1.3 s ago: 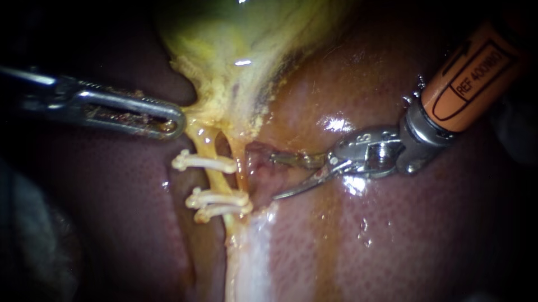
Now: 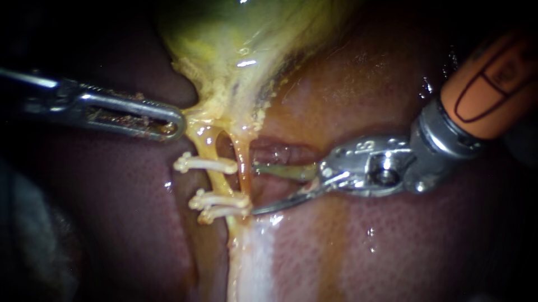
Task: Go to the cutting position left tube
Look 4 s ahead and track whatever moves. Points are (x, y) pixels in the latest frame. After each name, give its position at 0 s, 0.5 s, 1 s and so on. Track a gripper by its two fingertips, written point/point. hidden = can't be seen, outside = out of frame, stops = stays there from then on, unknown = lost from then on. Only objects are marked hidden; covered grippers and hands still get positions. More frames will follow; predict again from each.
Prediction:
yellow tube with white clips: (215, 174) (215, 174) (215, 174) (215, 174) (215, 174) (213, 175) (208, 177) (203, 179) (201, 180)
right gripper (scissors): (255, 169)/(251, 213) (238, 173)/(229, 217) (228, 175)/(217, 216) (228, 171)/(211, 209) (216, 171)/(195, 206) (193, 172)/(176, 208) (161, 174)/(156, 216) (150, 180)/(147, 222) (145, 182)/(143, 224)

